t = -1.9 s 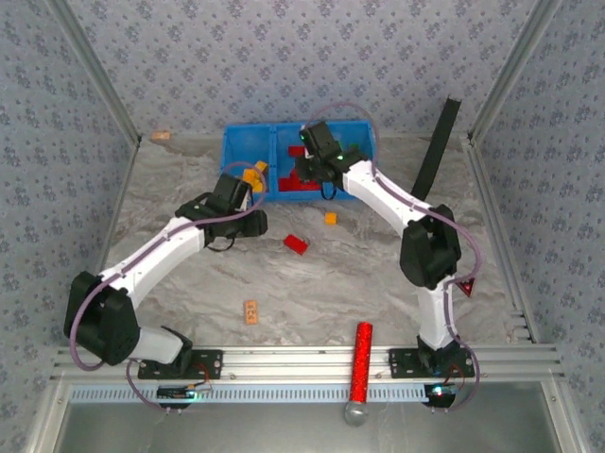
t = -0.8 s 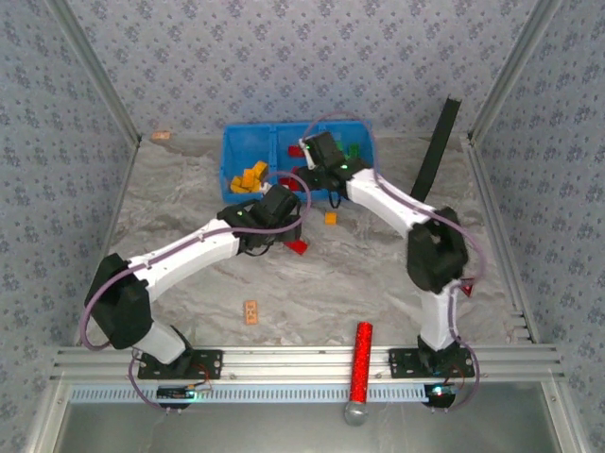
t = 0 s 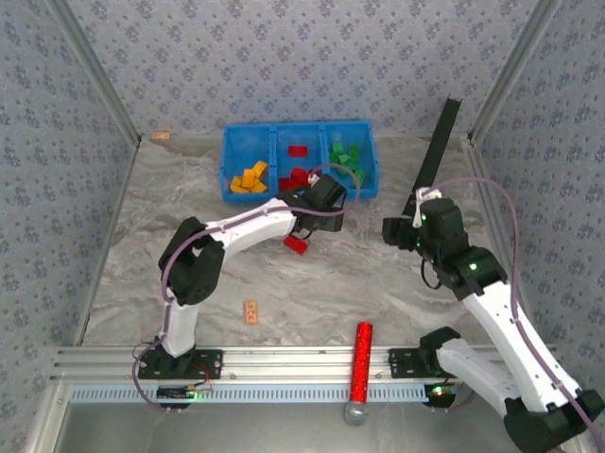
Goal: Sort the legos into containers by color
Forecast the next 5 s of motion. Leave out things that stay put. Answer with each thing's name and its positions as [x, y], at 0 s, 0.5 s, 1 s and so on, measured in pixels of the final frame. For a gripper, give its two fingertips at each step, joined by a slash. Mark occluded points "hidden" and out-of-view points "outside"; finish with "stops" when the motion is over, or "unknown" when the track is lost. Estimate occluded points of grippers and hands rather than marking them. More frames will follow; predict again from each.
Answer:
robot's left gripper: [310, 215]/[334, 218] [321, 215]/[341, 218] [322, 217]/[339, 220] [325, 215]/[333, 216] [302, 206]/[311, 207] [254, 172]/[264, 171] [240, 175]/[249, 173] [241, 175]/[251, 173] [240, 171]/[254, 168] [228, 153]/[245, 149] [204, 185]/[222, 181]
robot's right gripper: [390, 221]/[417, 221] [390, 247]/[415, 250] [387, 249]/[412, 253] [383, 247]/[406, 252] [372, 253]/[395, 259] [329, 236]/[352, 232] [300, 233]/[323, 225] [290, 245]/[314, 234] [285, 250]/[307, 236] [290, 251]/[304, 241] [306, 239]/[314, 233]

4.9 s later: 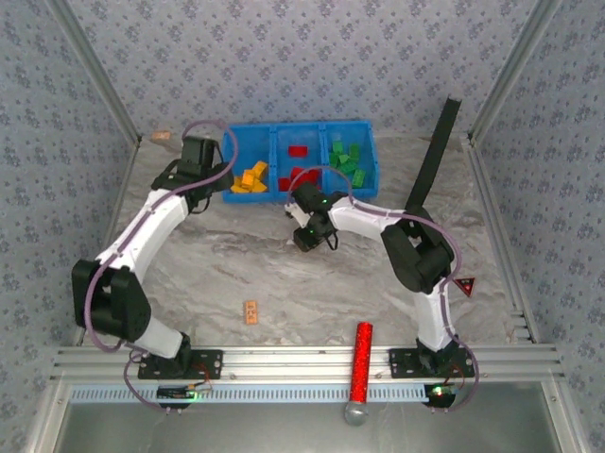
robot's left gripper: [207, 177]/[225, 173] [199, 201]/[217, 197] [199, 203]/[218, 199] [197, 202]/[217, 199] [162, 209]/[190, 202] [138, 232]/[170, 218] [165, 223]/[196, 216] [167, 228]/[199, 223] [167, 222]/[200, 217] stops
robot's right gripper: [304, 244]/[312, 238] [305, 177]/[314, 172] [298, 165]/[308, 160] [303, 159]/[316, 154] [307, 172]/[331, 160] [354, 210]/[386, 202] [371, 223]/[404, 218] [404, 229]/[439, 232] [408, 225]/[441, 227] [400, 218]/[432, 218] [401, 216]/[433, 216]

